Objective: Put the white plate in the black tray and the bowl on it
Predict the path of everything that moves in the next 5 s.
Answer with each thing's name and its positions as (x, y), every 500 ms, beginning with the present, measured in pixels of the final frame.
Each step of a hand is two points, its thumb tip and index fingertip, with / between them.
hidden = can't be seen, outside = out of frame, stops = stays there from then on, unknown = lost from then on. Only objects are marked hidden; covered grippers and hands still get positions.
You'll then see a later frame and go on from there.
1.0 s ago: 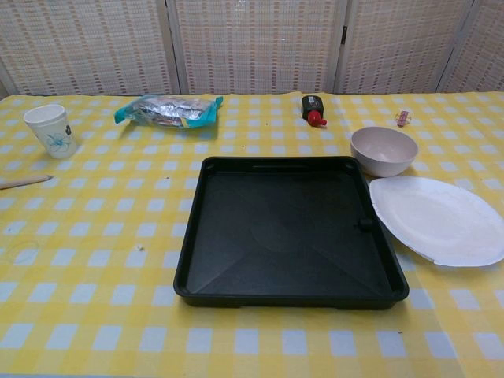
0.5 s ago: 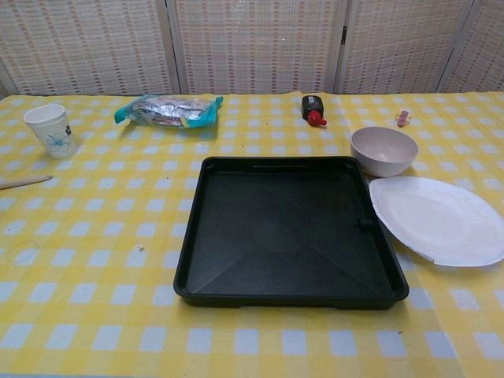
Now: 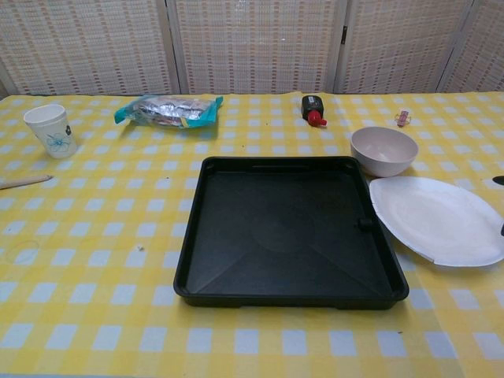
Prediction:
white paper plate: (441, 221) (441, 221) (440, 217) (441, 202) (421, 180) (354, 187) (288, 204) (282, 204) (295, 220) (298, 234) (298, 234)
five-fingered robot hand: (502, 269)/(502, 234) (493, 265)/(468, 232) (476, 255)/(463, 233) (475, 232)/(474, 220) (467, 206)/(469, 195) (397, 212)/(392, 199) (328, 228)/(320, 214) (327, 227)/(276, 156) (345, 235)/(287, 166) (375, 202)/(326, 131) (407, 163)/(379, 104)

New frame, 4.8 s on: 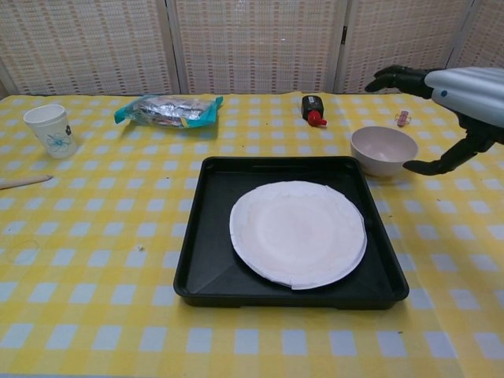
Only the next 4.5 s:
pale pink bowl: (383, 150) (383, 150) (383, 150) (380, 143) (369, 131) (319, 135) (313, 183) (306, 202) (302, 207) (300, 208)
five-fingered robot hand: (403, 165)/(365, 90) (414, 160)/(400, 126) (407, 167)/(402, 151) (391, 169)/(390, 156) (380, 159)/(380, 148) (335, 169)/(337, 155) (336, 214)/(335, 203) (329, 231)/(327, 220) (332, 227)/(320, 224) (378, 209)/(320, 151)

